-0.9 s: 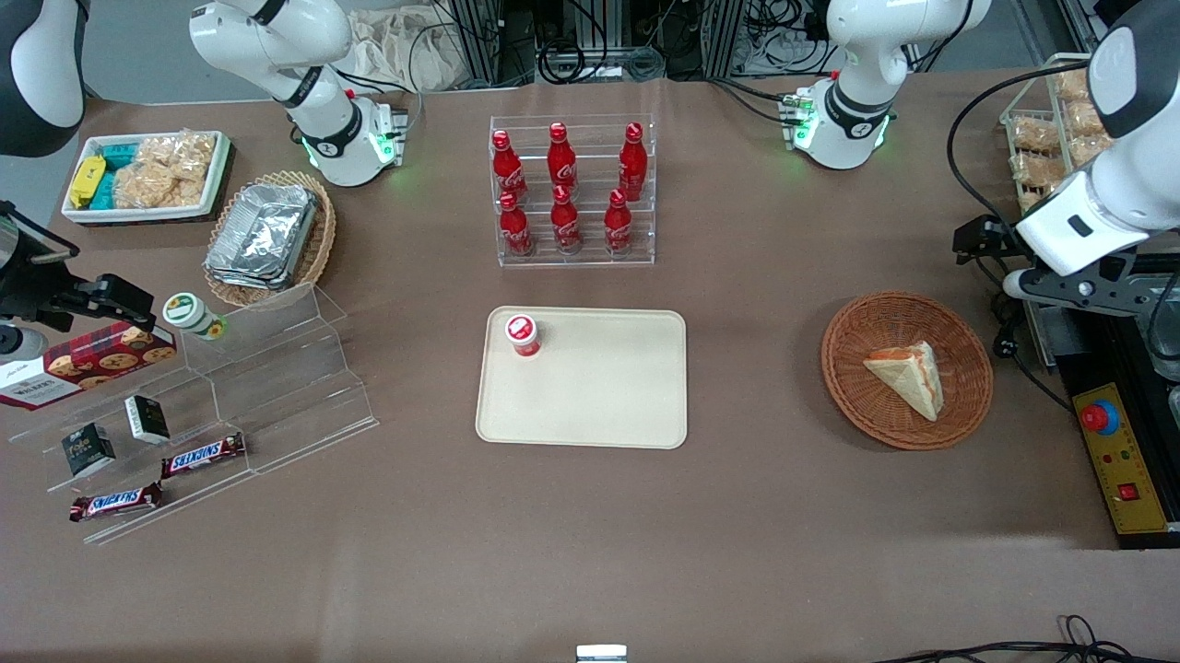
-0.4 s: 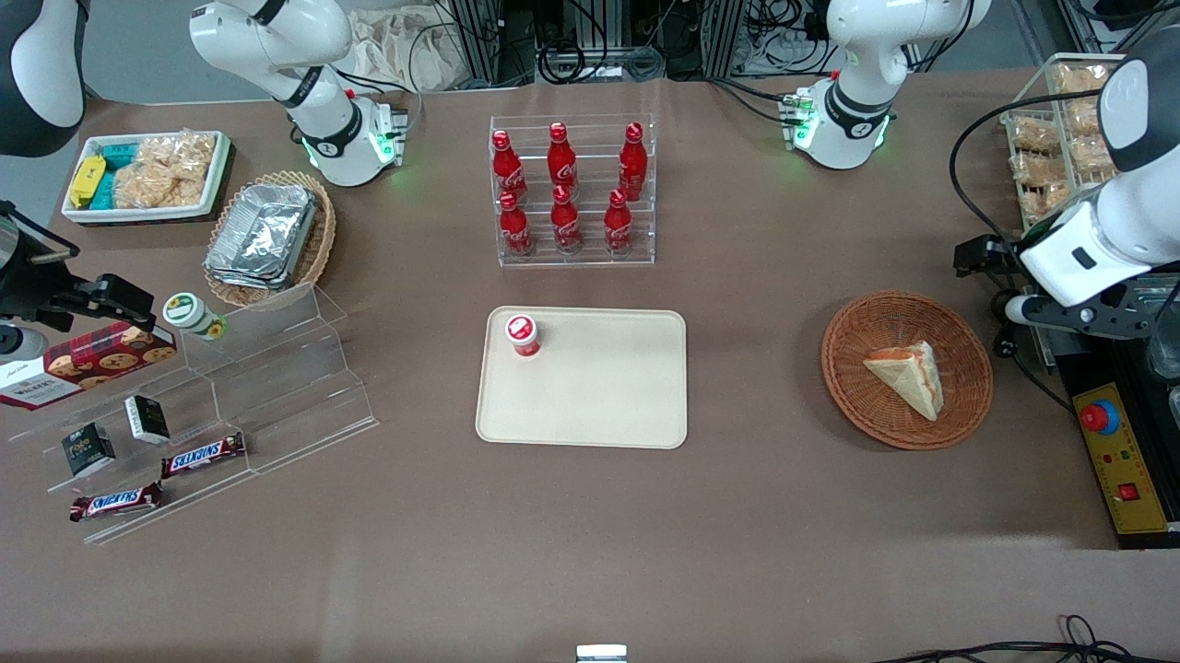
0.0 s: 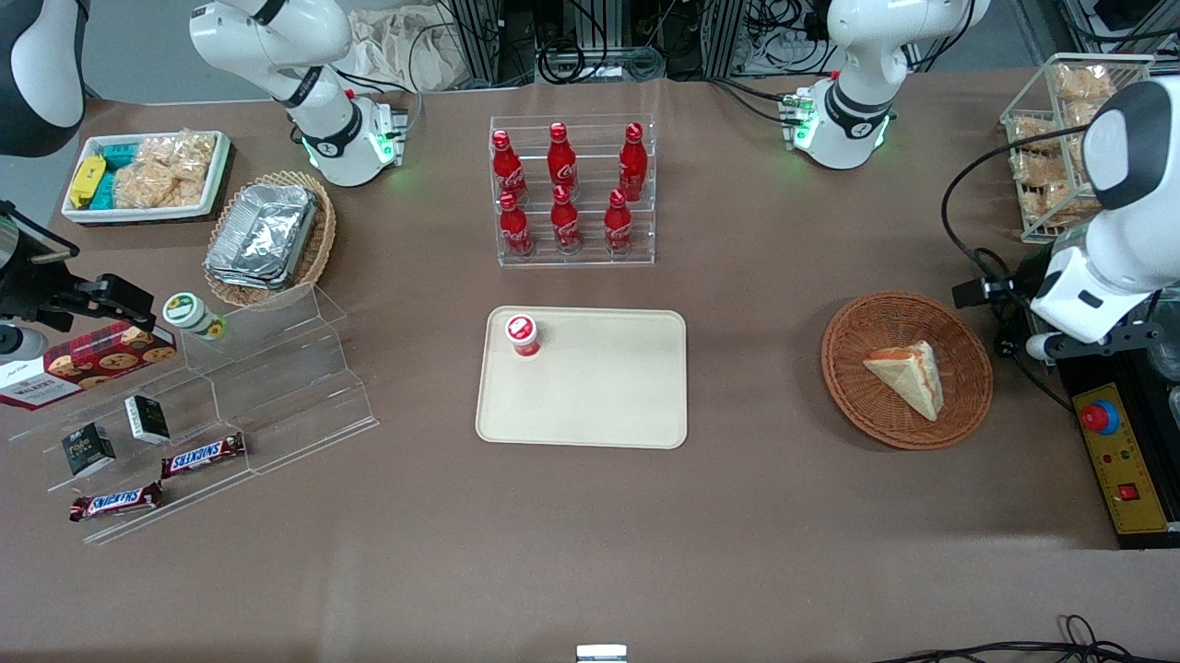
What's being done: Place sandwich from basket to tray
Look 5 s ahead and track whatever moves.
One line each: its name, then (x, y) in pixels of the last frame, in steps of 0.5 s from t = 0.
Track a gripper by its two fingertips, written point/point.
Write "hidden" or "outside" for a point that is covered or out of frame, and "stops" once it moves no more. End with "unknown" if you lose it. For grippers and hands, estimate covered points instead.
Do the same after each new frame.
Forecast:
triangular sandwich: (909, 376) (909, 376) (909, 376) (909, 376) (909, 376) (927, 386) (879, 371) (846, 361) hidden hidden hidden
gripper: (957, 307)/(1020, 297) (935, 348)/(977, 319) (921, 361)/(955, 326) (909, 373)/(942, 339) (903, 380)/(930, 348) (926, 383)/(937, 370) (919, 364)/(929, 357) (792, 340)/(805, 338) (678, 365)/(689, 363) (645, 377)/(655, 376) (638, 382)/(670, 378)

